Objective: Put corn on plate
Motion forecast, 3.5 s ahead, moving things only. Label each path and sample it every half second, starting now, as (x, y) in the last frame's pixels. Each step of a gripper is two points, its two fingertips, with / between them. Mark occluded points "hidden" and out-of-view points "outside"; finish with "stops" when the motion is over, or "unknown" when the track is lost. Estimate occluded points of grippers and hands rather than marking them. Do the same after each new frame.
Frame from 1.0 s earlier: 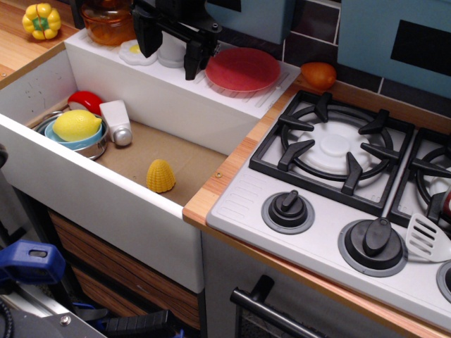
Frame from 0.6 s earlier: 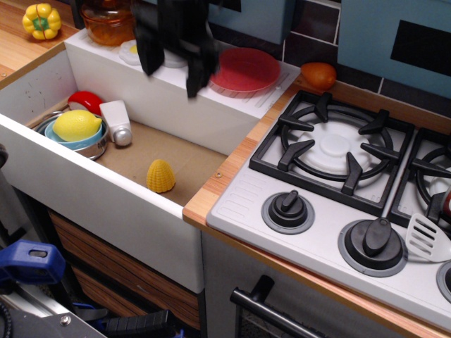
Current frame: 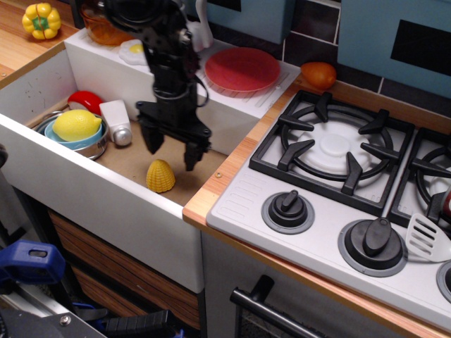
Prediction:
yellow toy corn: (161, 177) (161, 177) (161, 177) (161, 170) (159, 130) (210, 108) (246, 70) (255, 71)
black robot gripper: (153, 153)/(189, 170) (149, 158)/(185, 174) (137, 171)/(173, 187) (140, 172)/(165, 183) (138, 133)/(166, 144) (189, 108)/(215, 122) (225, 68)/(249, 82) (232, 53)/(258, 72)

